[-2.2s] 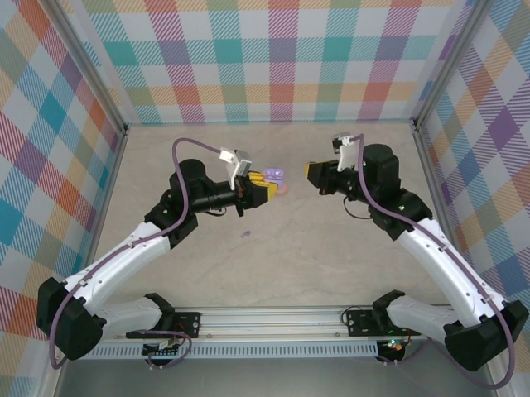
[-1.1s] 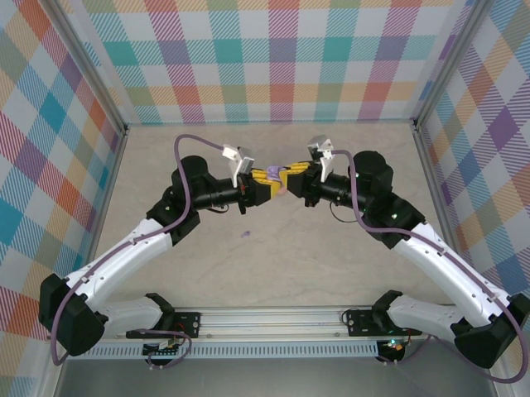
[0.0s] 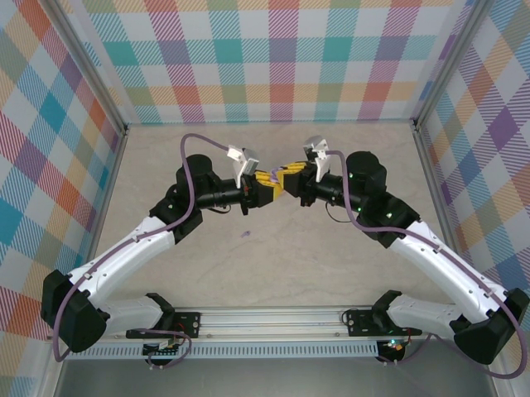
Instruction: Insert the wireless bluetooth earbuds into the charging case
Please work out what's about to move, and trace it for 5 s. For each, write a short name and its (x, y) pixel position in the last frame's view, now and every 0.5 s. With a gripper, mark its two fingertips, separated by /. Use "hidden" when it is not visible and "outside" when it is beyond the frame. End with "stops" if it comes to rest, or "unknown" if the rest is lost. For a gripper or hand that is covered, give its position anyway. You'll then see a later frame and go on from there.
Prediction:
purple charging case: (279, 178) (280, 177) (279, 176) (281, 178) (281, 177) (281, 177) (281, 178) (281, 179) (278, 179) (271, 176) (269, 175)
purple earbud: (277, 172) (277, 172) (277, 173) (277, 173) (277, 172) (278, 172) (279, 173) (279, 174) (275, 174) (268, 171) (265, 169)
robot's left gripper: (280, 183)/(282, 187) (279, 181)/(282, 185) (280, 181)/(282, 185) (281, 182)/(284, 186) (281, 183)/(284, 187) (281, 182)/(283, 186) (281, 182)/(283, 186) (282, 184)/(284, 188) (277, 184)/(280, 188) (270, 181)/(273, 186) (267, 179)/(270, 184)
robot's right gripper: (278, 173)/(280, 171) (279, 174)/(281, 172) (276, 177)/(280, 172) (275, 175)/(281, 169) (283, 168)/(292, 162) (292, 175)/(297, 172) (285, 180)/(290, 177) (280, 179)/(285, 176) (300, 167)/(310, 164) (302, 188)/(311, 189) (275, 220)/(284, 221)

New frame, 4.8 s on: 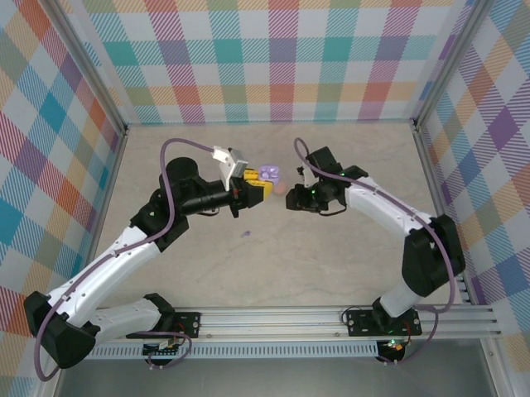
purple earbud: (246, 234) (246, 234) (246, 234) hidden hidden (263, 227) (263, 227) (265, 226) stops
robot's right gripper: (288, 206)/(296, 207) (257, 227)/(266, 227) (243, 233)/(252, 232) (245, 237)/(253, 235) (259, 232)/(267, 229) (260, 226)/(270, 223) (260, 228)/(268, 227) (263, 226)/(269, 225) (263, 224)/(270, 222) stops

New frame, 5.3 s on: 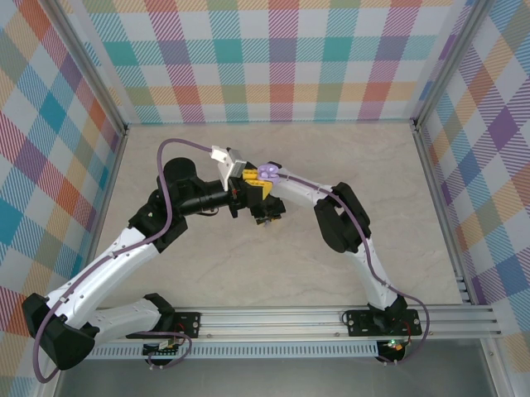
purple charging case: (268, 174) (268, 174) (269, 175) (267, 178) (267, 178) (267, 178) (267, 178) (267, 178) (267, 178) (265, 180) (262, 185)
purple earbud: (265, 169) (265, 169) (266, 171) (265, 174) (265, 174) (265, 174) (265, 174) (265, 174) (265, 174) (264, 176) (261, 181)
purple earbud: (266, 223) (274, 222) (302, 216) (301, 218) (301, 219) (300, 220) (300, 221) (299, 221) (298, 221) (298, 221) hidden
robot's right gripper: (264, 222)/(271, 220) (269, 222)/(273, 221) (304, 212)/(307, 212) (300, 217)/(303, 216) (293, 220)/(304, 216) (295, 219)/(305, 218) (294, 219)/(302, 219) stops

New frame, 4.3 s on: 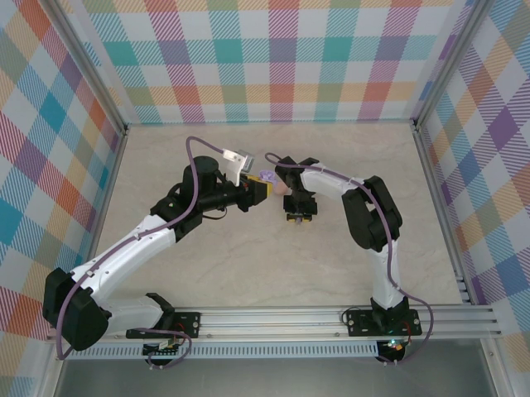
purple charging case: (267, 178) (263, 183) (260, 188) (257, 193) (257, 192) (257, 192) (257, 192) (257, 193) (259, 197) (266, 202) (273, 201)
purple earbud: (265, 174) (262, 179) (259, 184) (257, 189) (256, 189) (256, 189) (256, 189) (256, 189) (258, 194) (265, 198) (271, 197)
robot's left gripper: (266, 183)/(270, 185) (266, 183)/(270, 185) (264, 183)/(268, 185) (257, 196)/(261, 198) (256, 196)/(260, 197) (256, 196)/(260, 197) (256, 196)/(260, 197) (256, 196)/(260, 197) (256, 203)/(261, 204) (265, 207)/(269, 208) (272, 208)/(275, 210)
robot's right gripper: (295, 220)/(302, 220) (295, 220)/(301, 220) (301, 218)/(304, 218) (300, 214)/(304, 214) (294, 215)/(302, 215) (293, 214)/(301, 214) (294, 214)/(301, 214) (296, 214)/(301, 214) (302, 205)/(306, 205) (294, 194)/(298, 194) (287, 184)/(291, 183)

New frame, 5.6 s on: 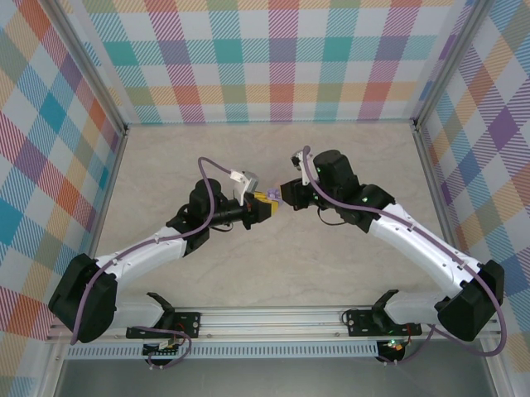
purple earbud: (272, 193) (272, 192) (273, 191) (273, 189) (272, 188) (270, 184) stops
robot's left gripper: (273, 201)/(276, 204) (274, 200)/(277, 203) (276, 199)/(278, 202) (276, 197)/(279, 201) (276, 196)/(278, 199) (274, 194)/(277, 197) (273, 192)/(276, 196) (273, 193)/(275, 196) (271, 191)/(273, 195) stops
robot's right gripper: (281, 189)/(284, 188) (279, 191)/(282, 189) (278, 191)/(282, 190) (277, 192)/(281, 190) (273, 192)/(279, 189) (270, 193)/(279, 188) (275, 188)/(286, 182) (272, 188)/(284, 182) (272, 189)/(284, 184) (276, 189)/(289, 183) (284, 186)/(299, 182)

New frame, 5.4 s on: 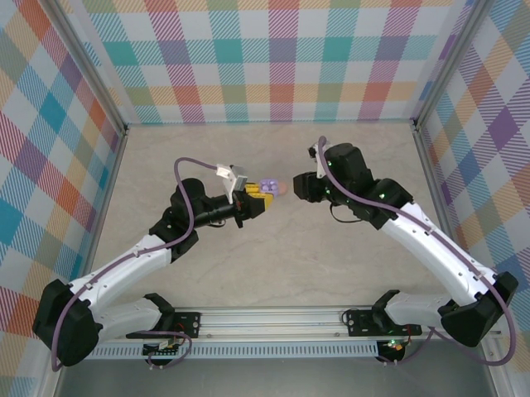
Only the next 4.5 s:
purple charging case: (269, 188) (272, 192) (274, 195) (276, 194) (278, 192) (276, 202) hidden hidden (282, 222) (282, 222)
robot's left gripper: (269, 192)/(272, 196) (273, 198)/(274, 203) (274, 200)/(276, 205) (275, 196)/(277, 200) (275, 194)/(279, 196) (277, 214)/(282, 214) (280, 222)/(285, 222) (277, 226)/(287, 224) (261, 218)/(277, 218) (239, 210)/(258, 211)
robot's right gripper: (296, 182)/(306, 180) (284, 188)/(286, 187) (281, 189)/(283, 189) (290, 187)/(295, 185) (306, 187)/(314, 186) (308, 187)/(316, 186) (307, 190)/(315, 189) (306, 191)/(316, 190) (314, 192)/(329, 192) (331, 197)/(349, 198)

